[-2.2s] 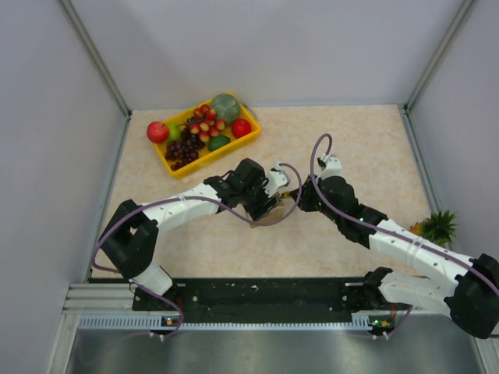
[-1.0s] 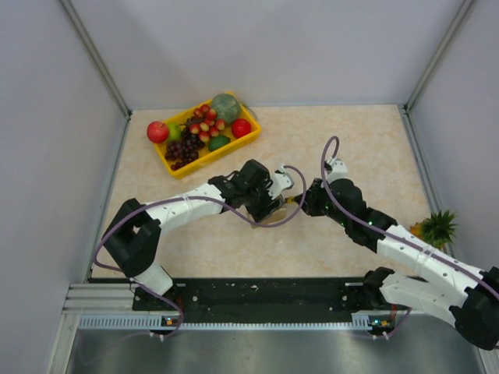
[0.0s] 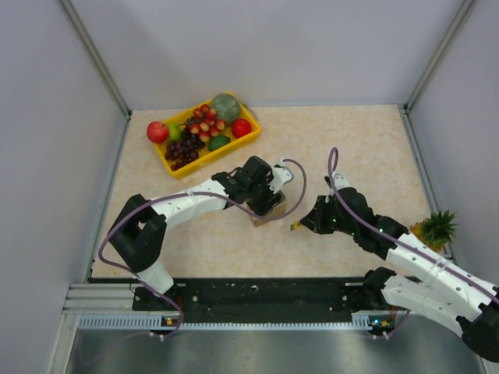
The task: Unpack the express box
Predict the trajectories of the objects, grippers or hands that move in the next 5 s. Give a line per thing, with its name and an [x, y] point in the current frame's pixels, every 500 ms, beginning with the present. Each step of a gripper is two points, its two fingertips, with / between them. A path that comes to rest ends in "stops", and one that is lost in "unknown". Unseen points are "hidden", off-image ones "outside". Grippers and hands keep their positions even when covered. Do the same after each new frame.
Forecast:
brown cardboard box: [267, 207] [267, 206] [266, 205] [265, 203] [264, 203] [264, 203] [260, 204] [256, 205] [257, 205] [261, 205] [265, 205]
yellow utility knife: [310, 221] [315, 221] [311, 215] [301, 192] [302, 191] [302, 195] [284, 184] [282, 176] [288, 179] [289, 194] [289, 208]
robot's left gripper: [259, 198]/[269, 212] [255, 195]/[270, 212] [242, 170]/[261, 179] [233, 190]/[249, 190] [235, 192]/[249, 192] [236, 201]/[250, 200] [238, 210]/[250, 208] [231, 205]/[245, 205] [229, 182]/[248, 182] [242, 190]/[256, 189] [244, 209]/[256, 207]
robot's right gripper: [303, 221]/[304, 221] [309, 221]/[310, 221] [303, 214]/[304, 215] [291, 190]/[293, 191] [296, 187]/[297, 187] [297, 199]/[298, 199] [276, 184]/[278, 184] [272, 179]/[274, 179] [267, 198]/[268, 198] [259, 213]/[260, 213] [277, 207]/[278, 207]

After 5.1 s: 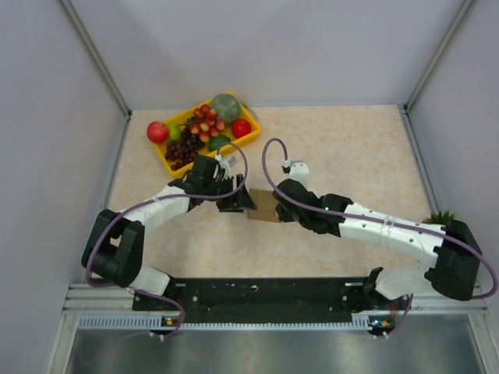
brown cardboard box: [266, 205] [268, 206] [269, 207] [271, 210] [271, 210] [272, 209] stops
yellow utility knife: [289, 210] [308, 209] [320, 208] [321, 207] [318, 204] [314, 199] [310, 195] [310, 195] [311, 197] [312, 198] [316, 203]
robot's left gripper: [244, 210]/[256, 207] [246, 188]/[264, 195] [262, 194]/[275, 211] [264, 204]/[274, 222] [263, 205]/[269, 221] [264, 202]/[267, 219] [264, 202]/[267, 219] [266, 203]/[268, 220] stops
robot's right gripper: [280, 207]/[281, 207] [303, 203]/[305, 203] [315, 205]/[316, 205] [313, 205]/[315, 205] [315, 206]/[316, 206] [306, 192]/[307, 193] [302, 191]/[303, 191] [304, 193]/[305, 193] [303, 192]/[304, 193] [302, 195]/[303, 195] [306, 201]/[307, 201]

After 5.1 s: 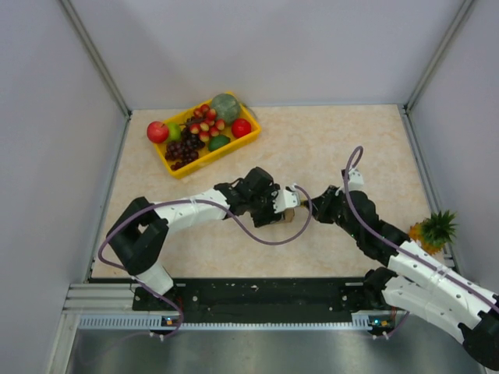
robot's right gripper: [306, 203]/[307, 203] [312, 205]/[313, 205] [313, 195]/[314, 196] [309, 194]/[310, 194] [306, 193]/[307, 194] [308, 192]/[309, 192] [307, 193]/[308, 193] [307, 193]/[308, 193] [306, 196]/[307, 196] [308, 198]/[309, 198] [309, 199]/[310, 199]

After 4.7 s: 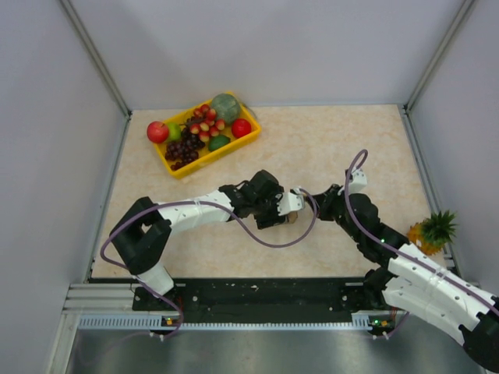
yellow utility knife: [315, 201] [316, 202] [317, 203] [318, 206] [319, 211] [323, 212] [334, 203] [331, 204] [324, 209] [321, 212] [321, 213]
robot's left gripper: [270, 206]/[273, 223] [271, 207]/[274, 223] [271, 207]/[274, 224] [271, 207]/[274, 224] [272, 208]/[275, 224] [271, 208]/[275, 224] [269, 192]/[277, 217] [243, 167]/[264, 188] [236, 177]/[259, 188] [227, 173]/[253, 182] [262, 215]/[267, 220]
robot's right gripper: [308, 198]/[309, 199] [309, 199]/[310, 200] [310, 201]/[311, 201] [310, 203]/[311, 203] [312, 209]/[313, 209] [320, 208]/[321, 208] [327, 204]/[328, 204] [327, 199]/[328, 199] [317, 205]/[323, 208] [334, 189]/[356, 200] [304, 187]/[308, 188]

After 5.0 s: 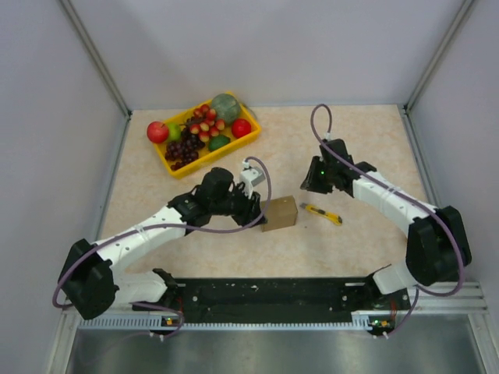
brown cardboard box: [278, 213] [278, 214] [277, 215] [271, 211] [266, 219] [266, 220] [264, 218] [262, 217] stops
robot's left gripper: [263, 216]/[267, 221] [265, 234]/[267, 236] [260, 214]/[263, 214] [260, 215]/[263, 214] [246, 218]/[248, 217] [232, 209]/[242, 206] [244, 215]/[250, 212] [244, 216]/[248, 214] [242, 216]/[247, 214] stops
robot's right gripper: [303, 187]/[307, 188] [281, 190]/[283, 191] [283, 202]/[285, 203] [273, 203]/[276, 203] [254, 212]/[256, 212] [262, 207]/[276, 207] [257, 212]/[277, 211] [255, 211]/[276, 210] [261, 210]/[284, 207] [258, 217]/[282, 214] [256, 217]/[278, 215]

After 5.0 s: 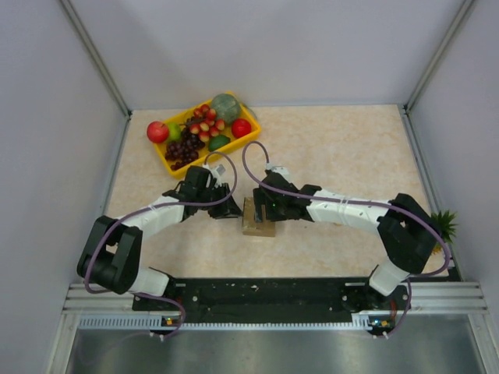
brown cardboard box: [259, 217] [259, 217] [258, 217] [258, 217] [254, 217] [254, 217] [254, 205] [254, 205] [253, 203] [251, 202] [250, 200]
robot's left gripper: [238, 215]/[243, 213] [240, 212]/[244, 211] [241, 213]/[243, 212] [239, 213]/[241, 212] [231, 217]/[232, 216] [238, 221]/[238, 221] [235, 207]/[235, 207] [233, 205]/[233, 205] [228, 199]/[228, 199] [224, 196]/[224, 196] [209, 199]/[216, 198]
robot's right gripper: [257, 217]/[278, 215] [257, 217]/[277, 216] [256, 217]/[276, 216] [256, 217]/[276, 216] [256, 217]/[275, 216] [256, 217]/[276, 216] [261, 210]/[286, 209] [257, 206]/[280, 205] [266, 215]/[288, 214] [271, 208]/[293, 208] [258, 209]/[276, 203]

